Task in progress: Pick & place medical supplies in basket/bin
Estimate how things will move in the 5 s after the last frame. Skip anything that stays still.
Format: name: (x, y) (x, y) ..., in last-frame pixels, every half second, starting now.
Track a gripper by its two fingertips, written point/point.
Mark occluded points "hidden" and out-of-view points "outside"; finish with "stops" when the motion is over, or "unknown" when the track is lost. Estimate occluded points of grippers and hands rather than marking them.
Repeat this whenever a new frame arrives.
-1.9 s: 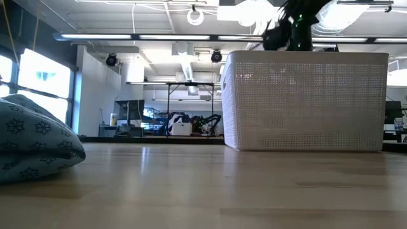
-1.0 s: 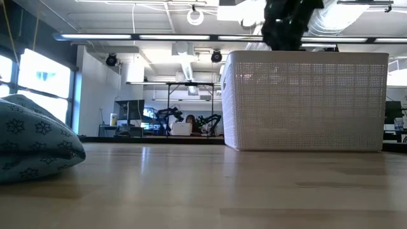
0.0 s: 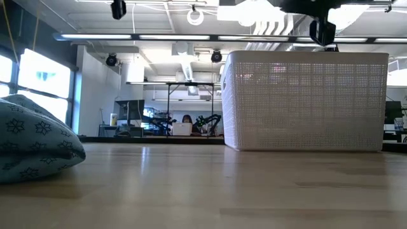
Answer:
robot's left gripper: outside outside (149, 14)/(148, 9) (147, 27)/(147, 24) (134, 40)/(134, 38) (124, 57)/(124, 55) (122, 63)/(122, 60) (122, 71)/(121, 61) (125, 81)/(125, 75) stops
robot's right gripper: (277, 6)/(277, 9) (285, 13)/(285, 13) (286, 34)/(286, 34) (279, 53)/(279, 53) (273, 49)/(273, 49) (270, 32)/(270, 32) (291, 45)/(291, 45) (293, 42)/(293, 42) (297, 42)/(297, 42) (297, 43)/(297, 43) (300, 54)/(300, 54)

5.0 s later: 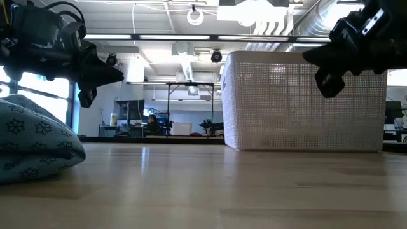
robot's left gripper: (125, 81)/(124, 75) (122, 77)/(122, 71) (115, 65)/(113, 59) (111, 62)/(110, 56) (100, 52)/(96, 44) (100, 52)/(96, 44) (100, 52)/(96, 44) (101, 50)/(96, 47) stops
robot's right gripper: (300, 54)/(300, 54) (312, 77)/(312, 77) (323, 79)/(323, 79) (325, 68)/(325, 68) (326, 60)/(326, 60) stops

